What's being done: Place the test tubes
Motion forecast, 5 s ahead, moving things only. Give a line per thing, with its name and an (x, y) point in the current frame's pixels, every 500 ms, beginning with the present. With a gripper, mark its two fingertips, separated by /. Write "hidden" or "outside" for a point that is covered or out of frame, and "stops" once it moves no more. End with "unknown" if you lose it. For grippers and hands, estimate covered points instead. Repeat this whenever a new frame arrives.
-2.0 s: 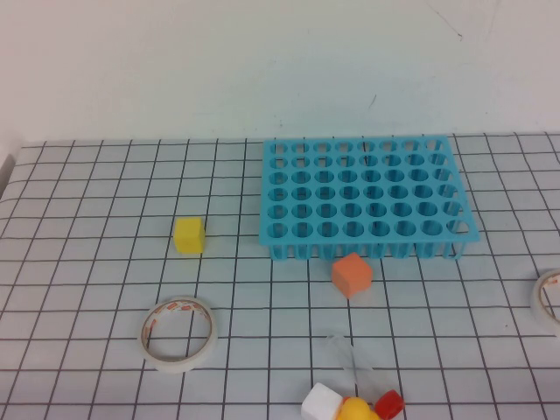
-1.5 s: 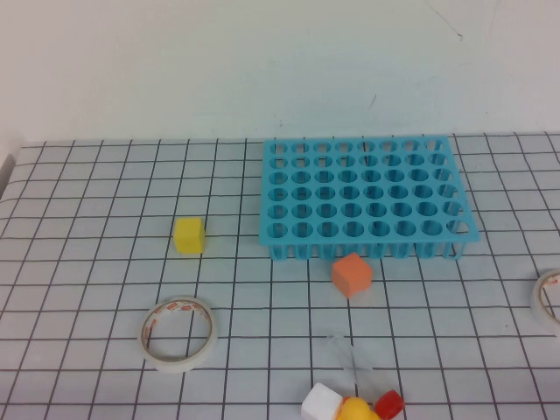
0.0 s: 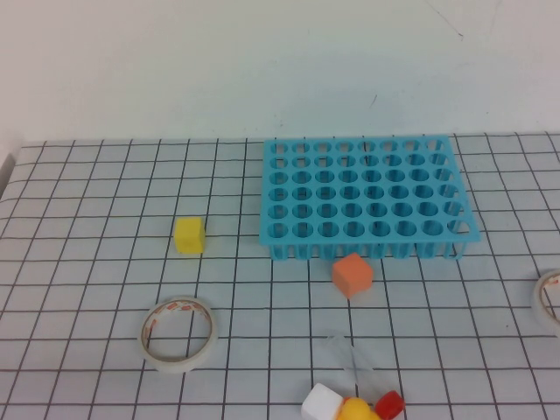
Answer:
clear test tube with red cap: (364, 373) (364, 373) (364, 373) (364, 373) (364, 373) (366, 370) (380, 358) (377, 361) (365, 372) stops
right gripper: outside outside (527, 346)/(523, 328) (440, 378)/(441, 365) (369, 407)/(374, 397) (376, 416)/(380, 405) (396, 415)/(398, 403) (408, 384)/(405, 371) (392, 353)/(385, 340) (371, 350)/(357, 327) (379, 348)/(349, 313)

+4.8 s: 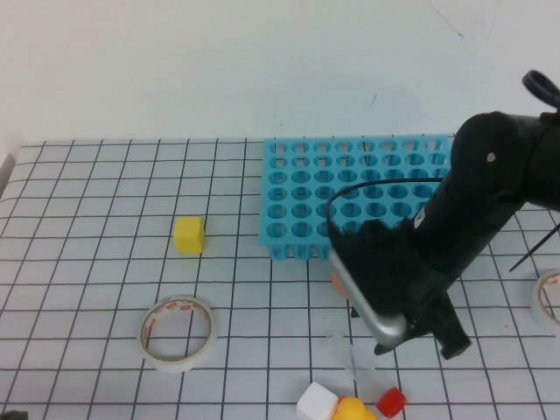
clear test tube with red cap: (365, 372) (365, 372) (365, 372) (366, 373) (360, 374) (352, 376) (361, 314) (363, 186) (364, 171) (361, 216) (352, 217)
white cube: (318, 403) (318, 403) (318, 403) (318, 403) (310, 402) (299, 400) stops
yellow rubber duck: (353, 411) (353, 411) (353, 411) (353, 411) (338, 414) (318, 417) stops
left gripper: outside outside outside outside outside outside outside (24, 184)/(44, 198) (91, 206)/(116, 228) (183, 217)/(217, 247) (243, 187)/(285, 218)
right gripper: (379, 351)/(355, 313) (378, 343)/(339, 313) (382, 353)/(337, 340) (380, 357)/(334, 348) (373, 359)/(336, 351) (365, 359)/(340, 354) (380, 307)/(362, 293) (375, 215)/(380, 186) (359, 225)/(385, 191) (347, 277)/(382, 245) (338, 279)/(373, 246)

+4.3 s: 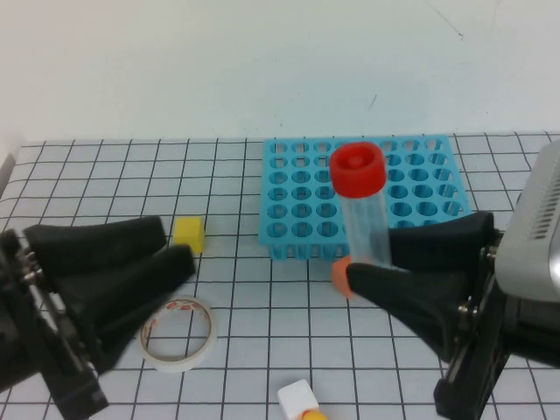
clear test tube with red cap: (365, 215) (356, 216) (347, 218) (338, 218) (332, 217) (306, 169) (262, 127) (240, 119) (231, 115) (236, 113) (281, 139)
left gripper: (159, 229)/(189, 259) (219, 199)/(258, 230) (279, 169)/(327, 201) (333, 147)/(378, 176) (334, 145)/(371, 172) (308, 95)/(347, 126) (259, 55)/(300, 83) (233, 50)/(275, 74) (223, 48)/(265, 71) (226, 57)/(267, 70) (269, 90)/(305, 99)
right gripper: (351, 276)/(385, 244) (342, 278)/(376, 245) (333, 280)/(368, 247) (326, 280)/(361, 247) (321, 296)/(364, 230) (406, 312)/(429, 268) (486, 345)/(493, 330) outside outside outside outside

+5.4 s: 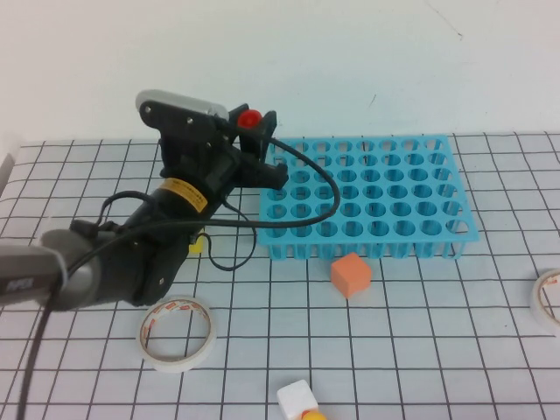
clear test tube with red cap: (255, 147) (275, 160) (274, 167) (275, 182) stops
left gripper: (244, 108)/(272, 116) (267, 126)/(293, 136) (266, 134)/(291, 144) (265, 148)/(297, 156) (204, 30)/(243, 37) outside outside outside outside outside outside

